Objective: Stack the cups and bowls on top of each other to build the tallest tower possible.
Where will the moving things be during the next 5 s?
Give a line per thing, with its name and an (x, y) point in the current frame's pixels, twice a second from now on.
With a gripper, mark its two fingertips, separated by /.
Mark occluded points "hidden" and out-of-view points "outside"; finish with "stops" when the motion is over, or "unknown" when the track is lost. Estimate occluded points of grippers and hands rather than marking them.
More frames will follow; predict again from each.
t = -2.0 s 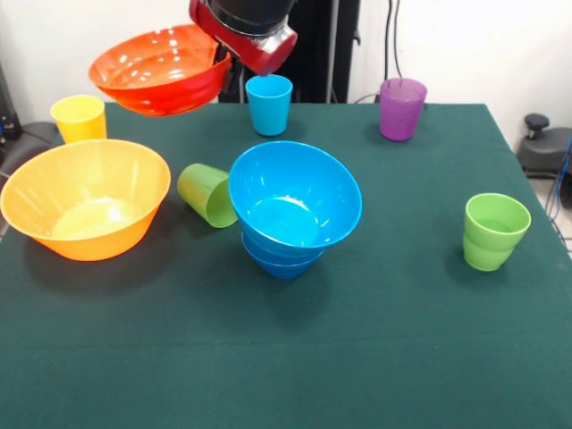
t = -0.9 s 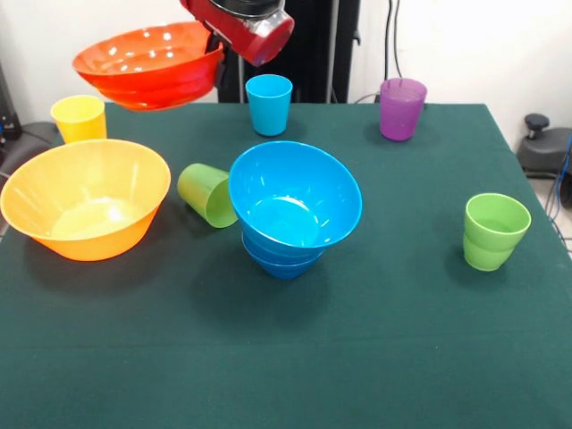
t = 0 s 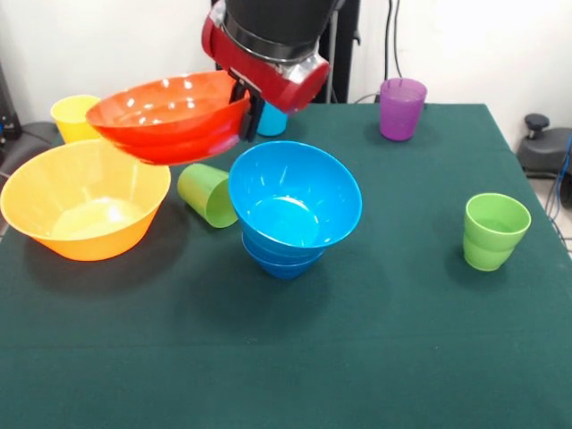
red bowl: (169, 117) (181, 134) (192, 145) (202, 156) (198, 168) (204, 175) (236, 178) (273, 178) (285, 169) (294, 152) (303, 143)
gripper: (241, 140)/(241, 140) (254, 159)/(254, 159) (269, 173)/(269, 173) (277, 184)/(277, 184) (274, 198)/(274, 198) (280, 206)/(280, 206) (322, 207)/(322, 207) (347, 207)/(347, 207) (359, 198)/(359, 198) (367, 179)/(367, 179) (375, 171)/(375, 171)

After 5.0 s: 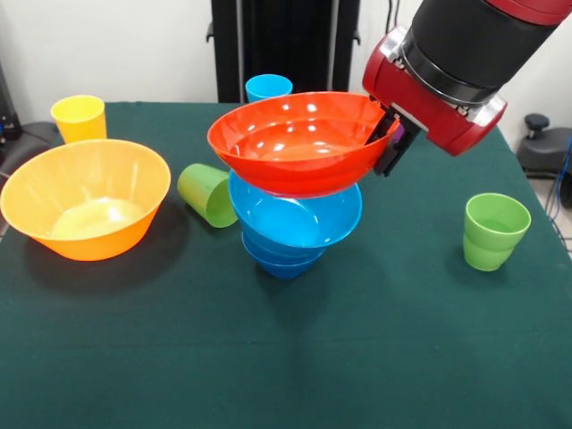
red bowl: (303, 143) (293, 153) (286, 156) (282, 151) (275, 152) (273, 154) (276, 153) (275, 151) (275, 151) (274, 153) (272, 160)
gripper: (375, 171)/(375, 171) (364, 181)/(364, 181) (354, 183)/(354, 183) (350, 179)/(350, 179) (342, 180)/(342, 180) (340, 182)/(340, 182) (344, 181)/(344, 181) (342, 179)/(342, 179) (342, 178)/(342, 178) (340, 183)/(340, 183) (330, 192)/(330, 192)

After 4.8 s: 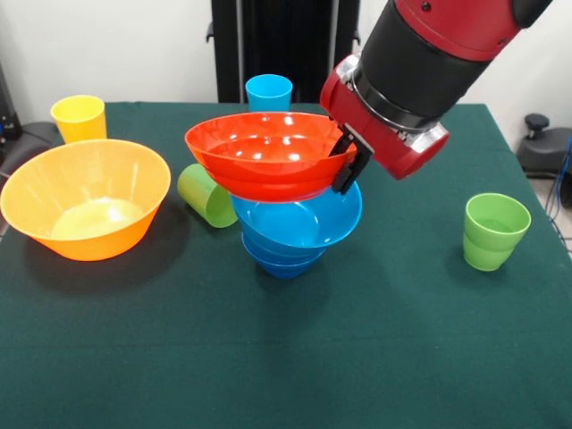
red bowl: (272, 156) (272, 166) (273, 176) (278, 183) (276, 182) (280, 185) (284, 185) (285, 182) (287, 174) stops
gripper: (332, 189)/(332, 189) (326, 199)/(326, 199) (328, 214)/(328, 214) (330, 222)/(330, 222) (328, 221)/(328, 221) (335, 222)/(335, 222) (340, 222)/(340, 222) (340, 219)/(340, 219) (341, 206)/(341, 206) stops

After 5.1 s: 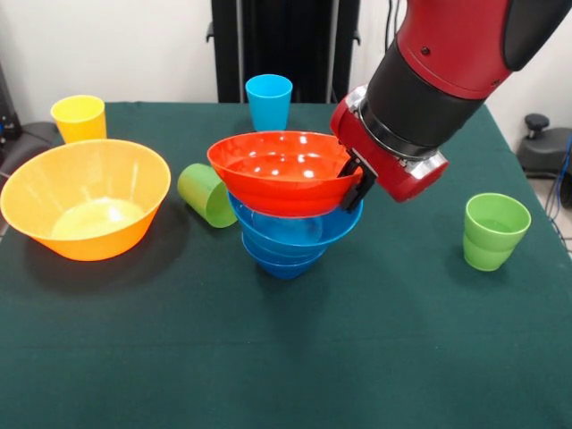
red bowl: (286, 173) (283, 177) (283, 177) (280, 176) (275, 176) (271, 179) stops
gripper: (340, 207)/(340, 207) (338, 211)/(338, 211) (337, 212)/(337, 212) (335, 210)/(335, 210) (327, 210)/(327, 210) (322, 212)/(322, 212) stops

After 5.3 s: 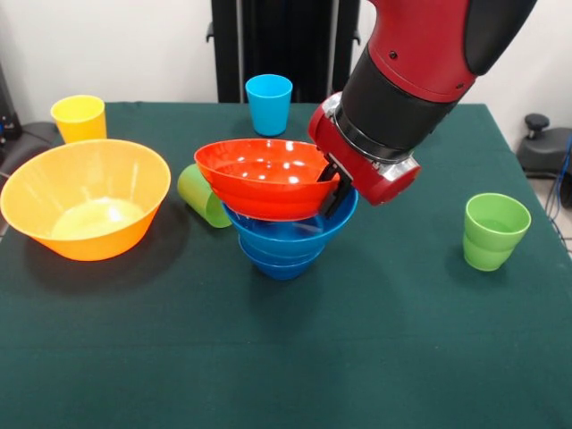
red bowl: (268, 179) (273, 184) (288, 194) stops
gripper: (319, 213)/(319, 213) (326, 220)/(313, 205) (332, 227)/(307, 199) (332, 227)/(307, 198) (334, 220)/(308, 190) (326, 196)/(300, 163) (321, 148)/(294, 111) (352, 70)/(320, 29) (351, 46)/(315, 3) (344, 45)/(308, 3) (334, 53)/(297, 10)

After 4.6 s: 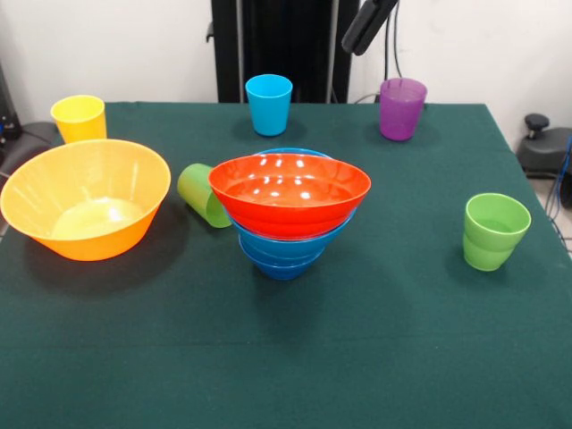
gripper: (344, 45)/(308, 2) (334, 53)/(297, 10) (269, 82)/(234, 39) (197, 110)/(167, 68) (157, 133)/(129, 91) (148, 170)/(122, 129) (139, 204)/(116, 163) (130, 217)/(108, 178) (125, 235)/(103, 197) (134, 251)/(114, 214) (127, 240)/(109, 205)

